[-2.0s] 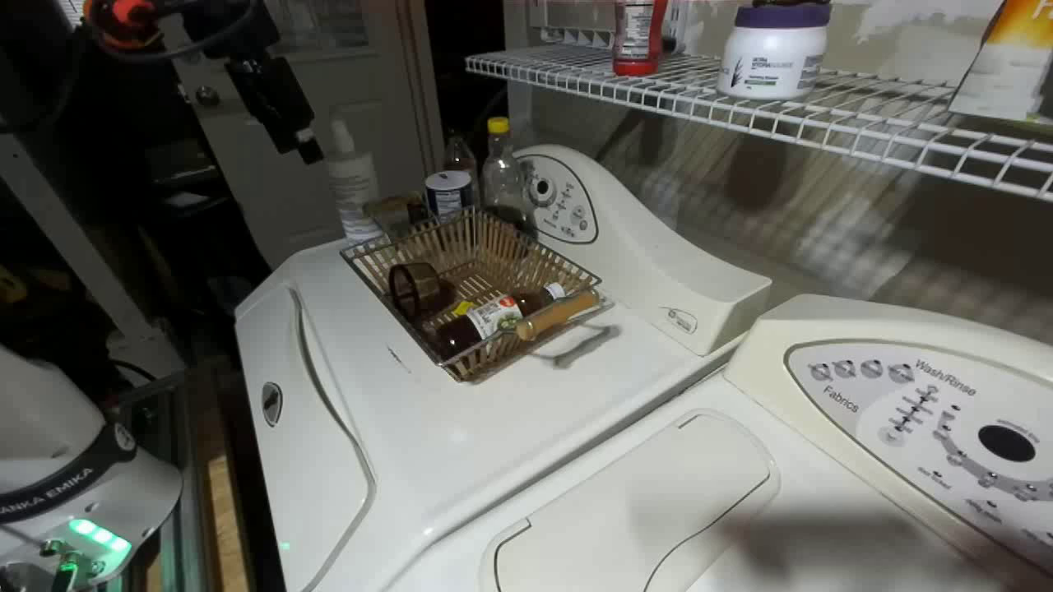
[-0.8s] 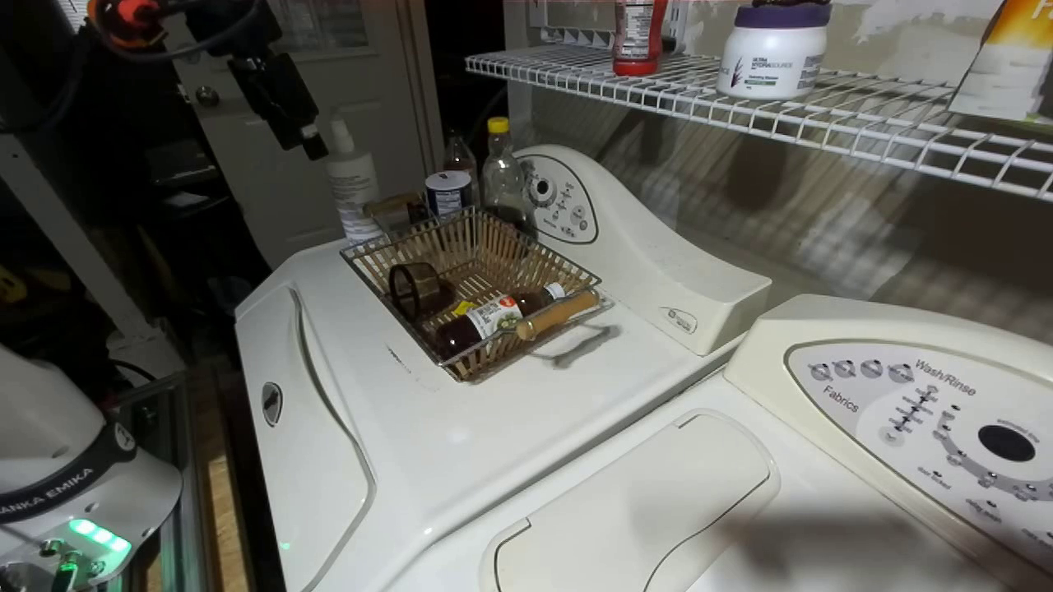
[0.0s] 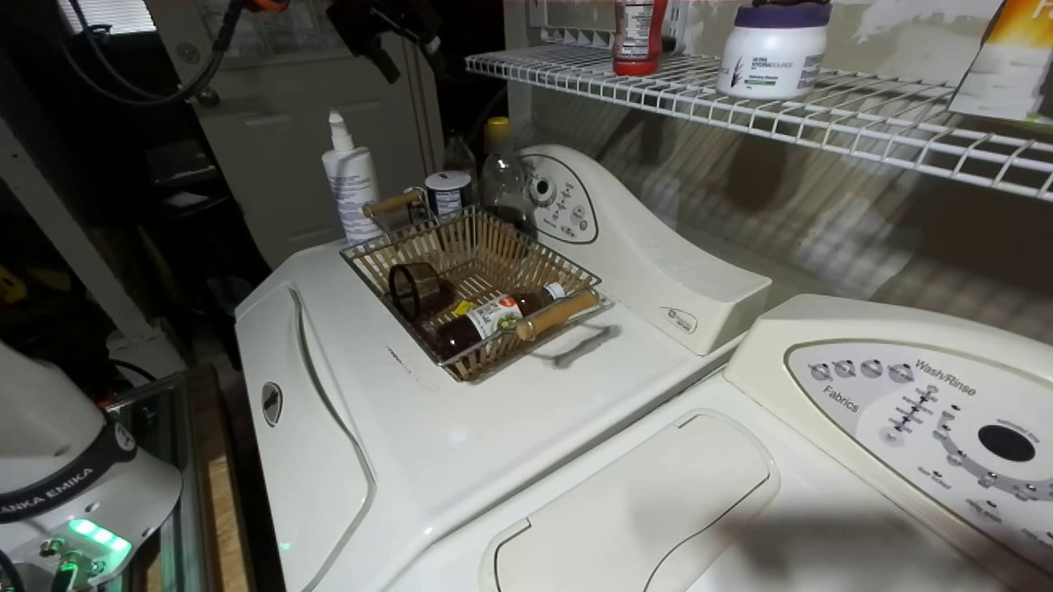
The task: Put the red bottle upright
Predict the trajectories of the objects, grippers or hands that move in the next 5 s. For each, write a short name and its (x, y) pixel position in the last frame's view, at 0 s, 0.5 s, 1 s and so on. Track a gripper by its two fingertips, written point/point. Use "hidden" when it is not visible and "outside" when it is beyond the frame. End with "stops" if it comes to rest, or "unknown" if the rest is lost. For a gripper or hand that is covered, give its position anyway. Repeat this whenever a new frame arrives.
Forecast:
gripper: (441, 69)/(399, 78) (512, 18)/(466, 37) outside/(480, 25) outside/(480, 25) (538, 19)/(491, 37) (580, 29)/(532, 41) (615, 9)/(566, 23) (642, 5)/(594, 17) (648, 20)/(603, 27) (645, 26)/(616, 30) (646, 17)/(616, 31)

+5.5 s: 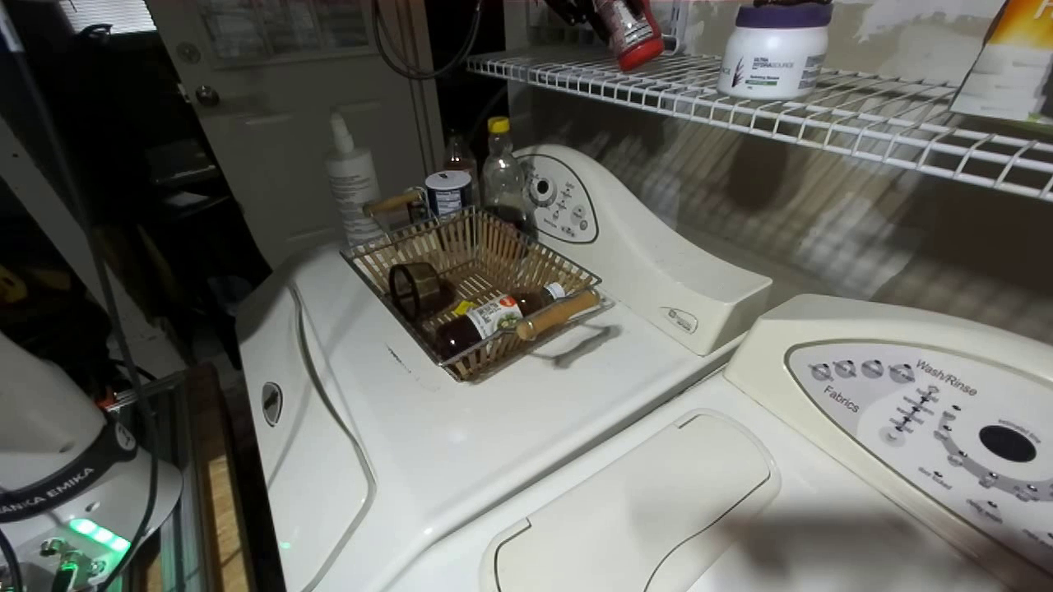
red ketchup bottle: (625, 28) (613, 33) (602, 39) (592, 43) stops
gripper: (638, 10)/(609, 34) (649, 41)/(620, 72) (658, 16)/(621, 67) outside/(613, 31) outside/(587, 14) outside/(562, 12) outside/(563, 12) (592, 2)/(564, 8) (609, 15)/(595, 1) (624, 25)/outside (632, 35)/(631, 10)

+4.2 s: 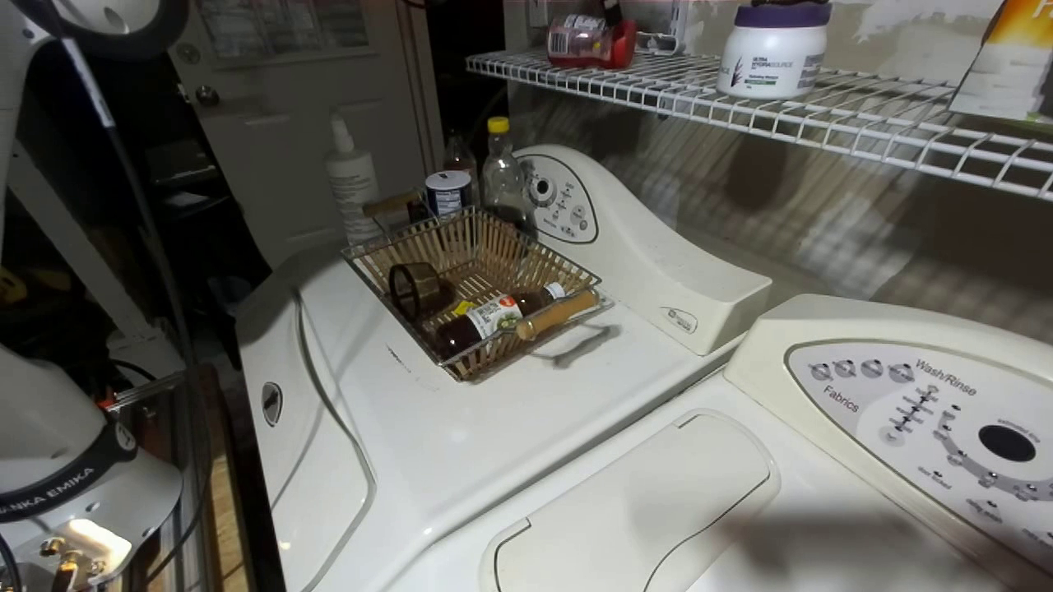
red ketchup bottle: (591, 43) (591, 43) (591, 43) (591, 43) (591, 42) (592, 40) (614, 18) (619, 13) stops
gripper: (615, 21)/(608, 1) (629, 31)/(628, 4) (628, 43)/(627, 20) (625, 45)/(626, 23) (620, 57)/(621, 33) (622, 60)/(623, 40) (654, 17)/outside outside outside outside outside

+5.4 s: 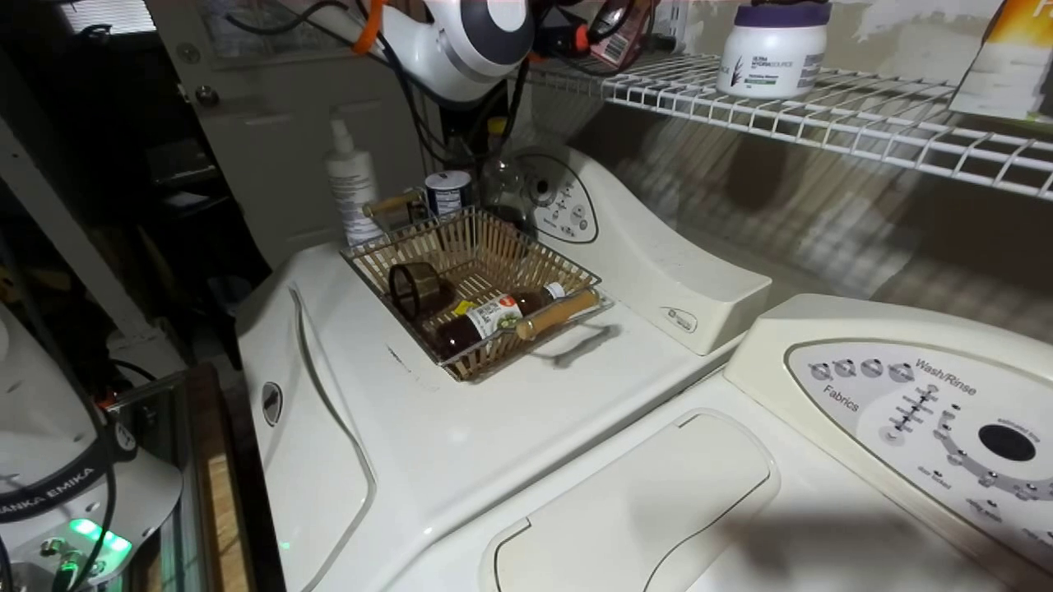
red ketchup bottle: (619, 25) (605, 26) (596, 26) stops

